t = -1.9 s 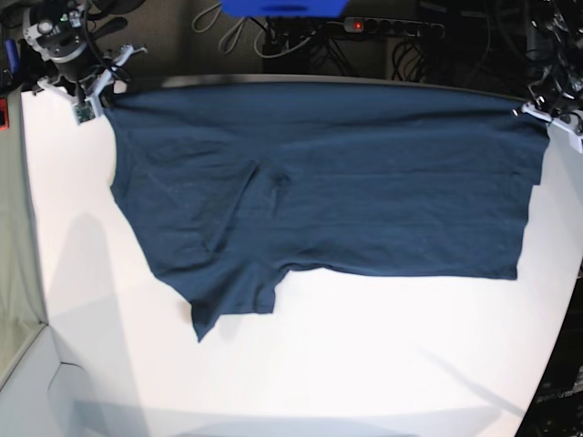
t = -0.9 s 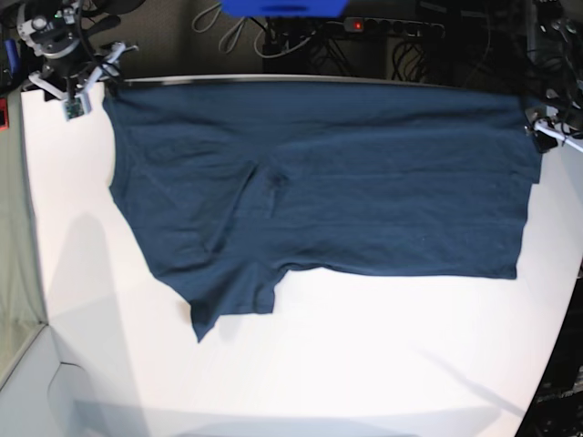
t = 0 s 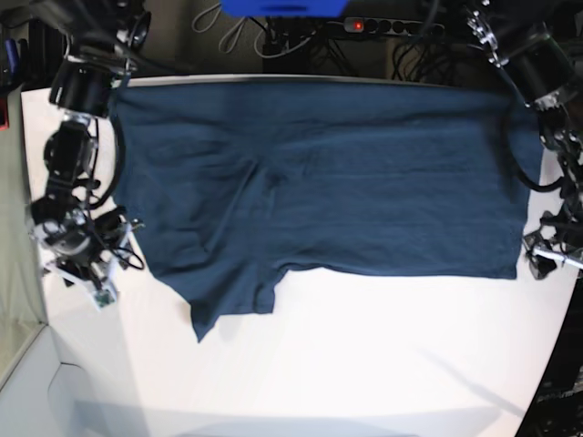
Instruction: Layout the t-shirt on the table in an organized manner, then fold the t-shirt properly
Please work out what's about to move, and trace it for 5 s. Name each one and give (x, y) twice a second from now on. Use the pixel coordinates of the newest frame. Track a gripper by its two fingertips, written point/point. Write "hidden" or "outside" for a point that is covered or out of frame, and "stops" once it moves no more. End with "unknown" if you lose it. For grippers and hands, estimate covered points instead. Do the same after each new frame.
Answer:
dark blue t-shirt: (318, 184) (318, 184) (318, 184) (318, 184) (318, 184) (318, 186) (320, 183) (322, 178) (323, 170) (320, 163) (318, 157)
robot's left gripper: (565, 262)/(534, 277) (533, 277)/(501, 286) (539, 276)/(506, 284) (535, 263)/(505, 273) (520, 266)/(492, 273) (504, 273)/(502, 274) (507, 292)/(505, 292) (515, 270)/(513, 271) (533, 249)/(531, 250) (531, 212)/(529, 213) (531, 181)/(529, 181)
robot's right gripper: (127, 265)/(102, 276) (173, 280)/(150, 289) (177, 274)/(159, 280) (170, 274)/(168, 275) (171, 272)/(169, 273) (167, 274)/(165, 274) (149, 287)/(147, 287) (147, 252)/(145, 253) (149, 219)/(147, 220) (152, 202)/(149, 203) (153, 200)/(150, 201)

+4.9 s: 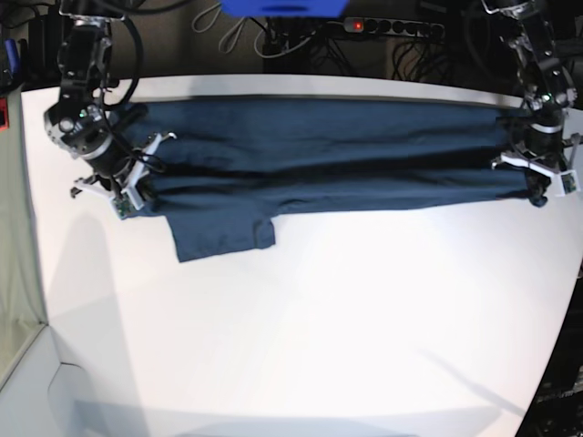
dark blue t-shirt: (318, 158) (317, 153) (316, 148) (315, 141) (314, 135) (313, 134) (314, 133) (317, 131) (317, 130) (318, 126) (319, 125)
robot's left gripper: (535, 193)/(533, 193) (523, 166)/(521, 167) (523, 172)/(521, 172) (523, 172)/(521, 172) (524, 168)/(522, 168) (537, 159)/(514, 166) (539, 156)/(515, 162) (545, 149)/(522, 156) (544, 149)/(521, 156) stops
robot's right gripper: (152, 200)/(150, 201) (152, 198)/(150, 199) (149, 174)/(147, 175) (149, 152)/(147, 153) (138, 143)/(115, 157) (108, 183)/(79, 195) (176, 221)/(148, 233) (192, 209)/(166, 220) (165, 215)/(164, 215) (141, 160)/(140, 161) (151, 143)/(150, 143)

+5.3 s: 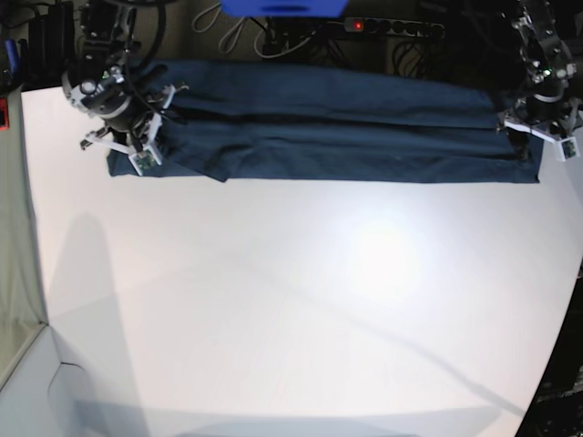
dark blue t-shirt: (319, 125) (319, 126) (322, 132) (326, 138) (313, 141) (285, 139) (281, 139) (276, 139) stops
robot's left gripper: (551, 149)/(520, 158) (547, 142)/(517, 153) (534, 156)/(523, 160) (533, 171)/(529, 172) (461, 192)/(455, 192) (354, 168)/(348, 166) (333, 181)/(328, 178) (331, 178)/(319, 172) (342, 209)/(306, 191) (385, 194)/(359, 184) (286, 119)/(277, 107)
robot's right gripper: (158, 140)/(157, 141) (158, 144)/(157, 144) (159, 157)/(158, 158) (164, 169)/(163, 170) stops

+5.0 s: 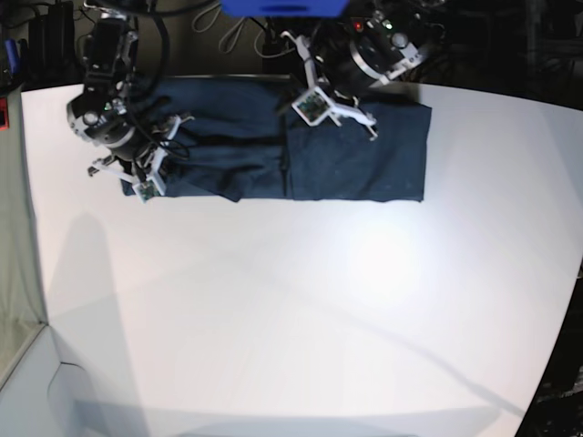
robot's left gripper: (289, 125)/(279, 114) (391, 161)/(378, 154) (432, 159)/(419, 154) (432, 149)/(420, 145) (432, 151)/(420, 147) (433, 150)/(421, 146) (433, 149)/(421, 145) (433, 148)/(421, 144) (433, 148)/(421, 144) (436, 180)/(423, 175) (455, 170)/(448, 170)
robot's right gripper: (166, 167)/(164, 168) (165, 170)/(164, 171) (165, 170)/(163, 171) (164, 171)/(163, 172) (165, 171)/(141, 184) (142, 157)/(114, 165) (149, 147)/(116, 153) (153, 138)/(121, 141) (153, 144)/(131, 146) (153, 156)/(149, 156) (138, 166)/(134, 167)

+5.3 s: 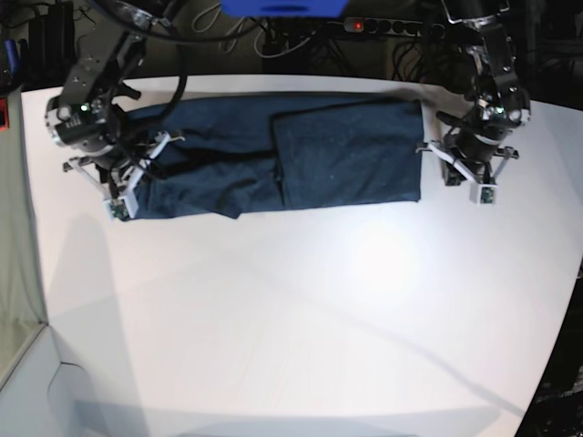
dark blue t-shirt: (272, 153) (307, 153) (339, 150) (352, 147) (357, 149) (361, 150) (362, 150) (364, 151) (366, 151) (383, 146) (394, 143)
robot's left gripper: (442, 179)/(442, 179) (439, 178)/(439, 178) (439, 177)/(439, 177) (439, 177)/(439, 177) (439, 177)/(439, 177) (439, 177)/(438, 177) (440, 176)/(440, 176) (462, 161)/(462, 161) (459, 165)/(458, 165) (465, 157)/(465, 157) (492, 127)/(488, 126)
robot's right gripper: (148, 179)/(144, 180) (246, 181)/(243, 183) (362, 151)/(359, 154) (396, 140)/(394, 144) (409, 172)/(407, 176) (417, 172)/(406, 189) (397, 205)/(378, 227) (348, 168)/(347, 169) (352, 172)/(351, 173) (427, 144)/(426, 145) (414, 157)/(413, 157)

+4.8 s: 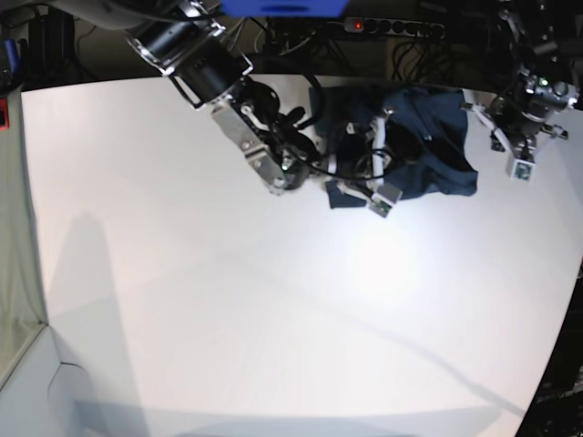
dark blue t-shirt: (396, 143) (392, 143) (392, 143) (392, 143) (392, 143) (401, 144) (410, 144) stops
robot's left gripper: (495, 146)/(495, 146) (481, 102)/(452, 94) (493, 115)/(458, 111) (454, 121)/(419, 114) (435, 112)/(419, 110) (451, 124)/(451, 123) (481, 117)/(481, 117) (488, 120)/(487, 120) (523, 135)/(490, 134) (506, 167)/(476, 169) (478, 167)/(449, 168)
robot's right gripper: (421, 156)/(420, 157) (402, 157)/(402, 157) (401, 157)/(401, 158) (402, 156)/(401, 157) (402, 157)/(401, 157) (401, 157)/(401, 158) (400, 158)/(399, 159) (400, 158)/(399, 158) (385, 179)/(384, 180) (323, 162)/(322, 163) (316, 156)/(315, 157)

